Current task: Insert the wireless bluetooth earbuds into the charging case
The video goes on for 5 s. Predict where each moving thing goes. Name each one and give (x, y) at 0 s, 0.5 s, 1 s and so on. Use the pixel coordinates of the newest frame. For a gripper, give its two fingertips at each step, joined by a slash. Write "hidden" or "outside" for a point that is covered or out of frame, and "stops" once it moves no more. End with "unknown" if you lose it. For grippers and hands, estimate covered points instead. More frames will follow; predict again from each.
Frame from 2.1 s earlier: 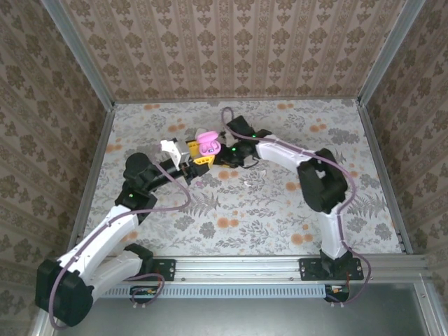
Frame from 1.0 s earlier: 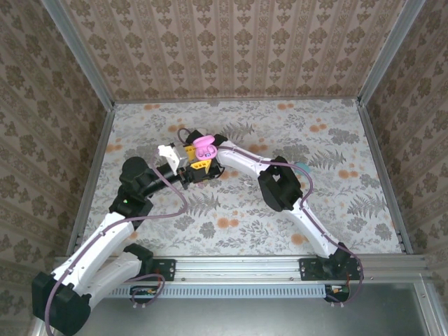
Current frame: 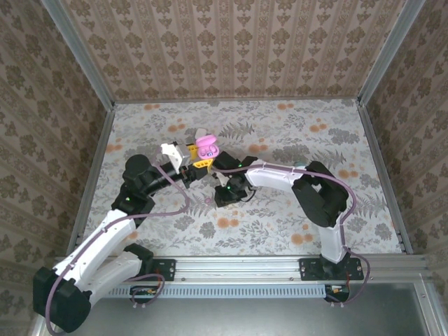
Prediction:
pink charging case: (207, 147) (206, 147) (206, 148) (207, 148) (213, 150) (215, 149) (217, 148) stops
pink earbud: (208, 200) (213, 202) (218, 205) (229, 209) (255, 221) (255, 221) (255, 221) hidden hidden hidden hidden
robot's left gripper: (205, 149)/(211, 159) (203, 149)/(210, 159) (204, 150)/(210, 160) (205, 151)/(211, 161) (211, 152)/(217, 162) (214, 151)/(219, 161) stops
robot's right gripper: (220, 205)/(225, 203) (202, 192)/(209, 190) (207, 197)/(211, 196) (230, 207)/(233, 206) (255, 215)/(262, 214) (250, 211)/(259, 208) (248, 217)/(256, 214) (253, 219)/(261, 217) stops

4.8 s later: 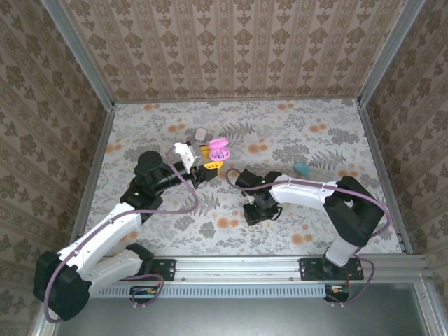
robot's right gripper: (252, 222)/(260, 219) (254, 221)/(261, 219) (252, 219)/(262, 216) (248, 210)/(259, 208) (247, 212)/(255, 211) (247, 213)/(256, 211) (245, 214)/(255, 213) (247, 215)/(255, 215) (248, 216)/(256, 216) (250, 216)/(257, 216) (253, 216)/(257, 215)

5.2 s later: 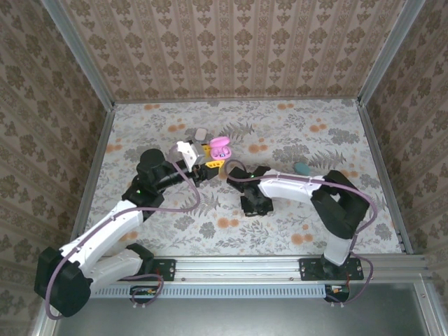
pink charging case: (221, 148) (230, 149) (240, 150) (242, 152) hidden hidden hidden hidden hidden (244, 150) (245, 151)
robot's left gripper: (218, 151)/(223, 161) (226, 150)/(231, 158) (238, 153)/(242, 161) (242, 156)/(246, 165) stops
robot's right gripper: (254, 213)/(258, 213) (266, 185)/(271, 185) (254, 164)/(259, 164) (240, 159)/(244, 159) (237, 156)/(242, 156) (239, 155)/(244, 155) (236, 156)/(241, 156) (236, 156)/(243, 156) (237, 156)/(245, 156) (240, 151)/(249, 151) (254, 129)/(265, 130)

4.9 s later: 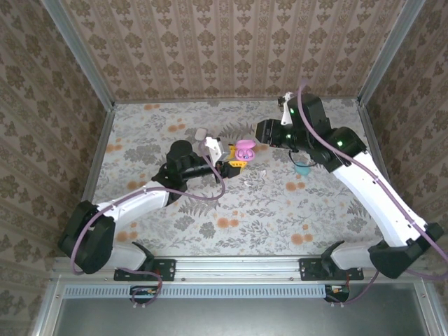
pink charging case: (245, 150) (245, 151) (244, 149) (242, 147) (241, 146) (265, 152) (288, 171) (294, 183) (296, 185) stops
robot's left gripper: (243, 153)/(246, 163) (243, 153)/(246, 163) (242, 149)/(246, 159) (242, 145)/(245, 155) (241, 144)/(245, 154) (238, 141)/(247, 161) (228, 139)/(241, 157) (221, 136)/(235, 149) (216, 133)/(231, 145) (199, 132)/(215, 137) (193, 134)/(210, 137)
robot's right gripper: (258, 131)/(268, 132) (243, 134)/(253, 136) (248, 145)/(259, 149) (240, 142)/(245, 148) (239, 144)/(242, 148) (262, 142)/(264, 146) (289, 175)/(294, 179) (290, 179)/(295, 184) (292, 182)/(300, 189) (299, 178)/(311, 186) (294, 165)/(307, 173)

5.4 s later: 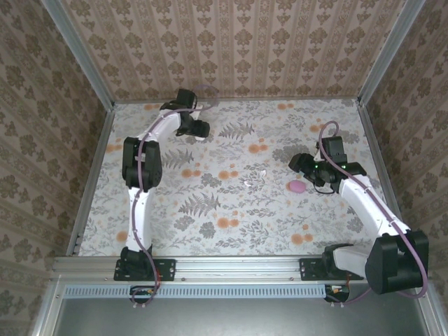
white charging case: (201, 134) (201, 134) hidden hidden (240, 161) (245, 167) (248, 164) (254, 158) (260, 151) (262, 144) (262, 139)
robot's left gripper: (190, 131)/(205, 134) (193, 135)/(207, 138) (200, 135)/(208, 138) (220, 153)/(226, 158) (238, 162)/(239, 173) (242, 162)/(241, 174) (243, 162)/(242, 174) (243, 158)/(242, 176) (234, 138)/(240, 157) (234, 132)/(239, 144) (246, 139)/(246, 152)
robot's right gripper: (292, 165)/(305, 174) (290, 165)/(303, 174) (289, 165)/(301, 175) (280, 161)/(292, 169) (266, 153)/(275, 158) (249, 162)/(258, 165) (244, 166)/(251, 167) (244, 164)/(247, 165) (260, 154)/(263, 155) (266, 143)/(268, 142) (264, 140)/(266, 138)

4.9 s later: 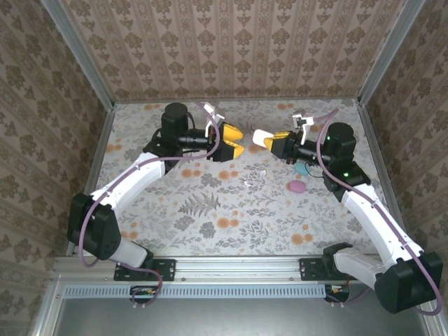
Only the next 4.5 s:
white charging case: (263, 139) (258, 140) (256, 142) (255, 142) (253, 142) (245, 148) stops
robot's left gripper: (242, 137)/(243, 149) (252, 140)/(251, 151) (254, 143)/(253, 150) (254, 144)/(254, 148) (250, 142)/(251, 146) (243, 149)/(244, 154) stops
robot's right gripper: (265, 140)/(267, 138) (261, 142)/(262, 139) (258, 145)/(260, 142) (257, 146)/(259, 142) (259, 146)/(266, 141) (258, 149)/(266, 144) (253, 156)/(261, 150) (251, 154)/(260, 149) (250, 148)/(259, 144) (251, 144)/(260, 140)

